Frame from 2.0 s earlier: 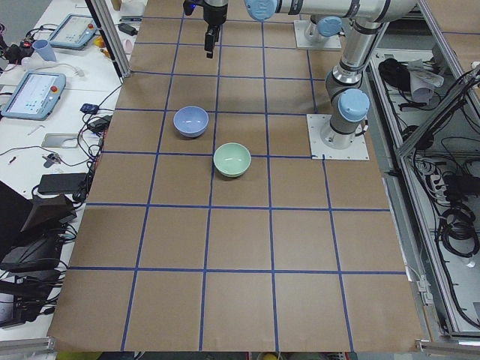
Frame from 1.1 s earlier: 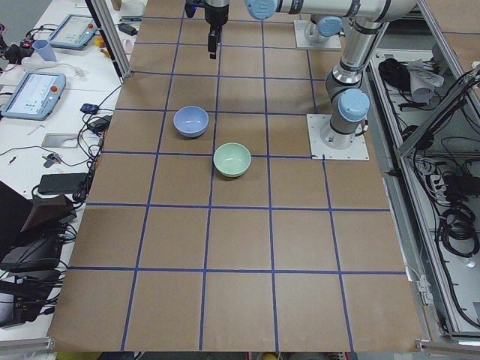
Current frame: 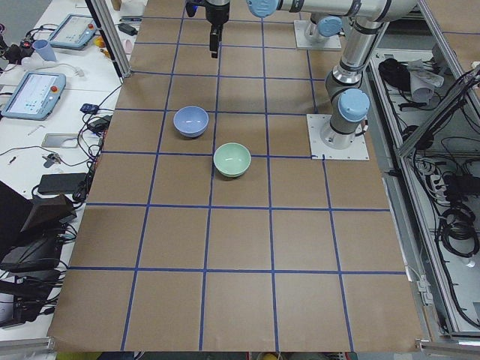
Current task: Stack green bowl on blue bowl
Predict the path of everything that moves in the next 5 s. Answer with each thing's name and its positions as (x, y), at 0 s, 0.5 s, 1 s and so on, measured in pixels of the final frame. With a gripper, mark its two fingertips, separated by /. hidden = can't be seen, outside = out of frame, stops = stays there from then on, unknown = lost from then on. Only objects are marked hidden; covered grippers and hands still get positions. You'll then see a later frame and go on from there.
robot's left gripper: (215, 59)/(218, 43) (214, 59)/(218, 43) (214, 60)/(218, 45) (214, 83)/(215, 65) (223, 111)/(223, 92) (232, 143)/(228, 123) (231, 169)/(228, 149) (228, 179)/(227, 159) (229, 184)/(229, 164) (230, 185)/(231, 166) (231, 186)/(232, 167)

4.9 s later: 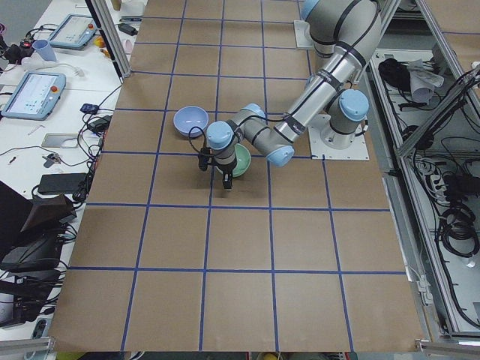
green bowl: (232, 160) (232, 160) (232, 160) (232, 160) (234, 160) (236, 161) (233, 159) (227, 153) (217, 144) (206, 131) (195, 115)
robot's left gripper: (231, 186)/(232, 166) (233, 188)/(235, 169) (236, 189)/(237, 169) (236, 185)/(237, 173) (237, 180)/(237, 177) (237, 180)/(237, 177) (234, 178)/(234, 176) (229, 173)/(229, 171) (217, 163)/(217, 162) (206, 147)/(206, 145) (197, 133)/(197, 131)

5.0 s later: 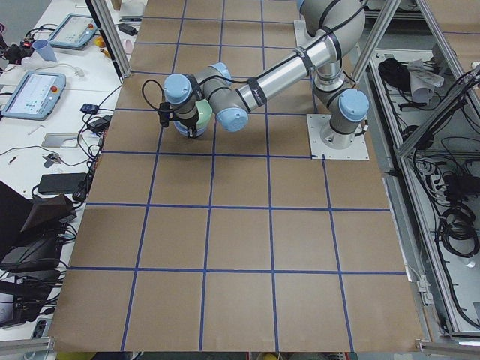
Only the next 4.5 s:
robot's left gripper: (196, 133)/(196, 131) (190, 128)/(190, 127) (189, 129)/(189, 127) (190, 129)/(190, 127) (190, 135)/(189, 118) (188, 119)/(188, 101) (195, 95)/(197, 79) (205, 72)/(209, 57) (215, 58)/(218, 43) (219, 57)/(222, 43)

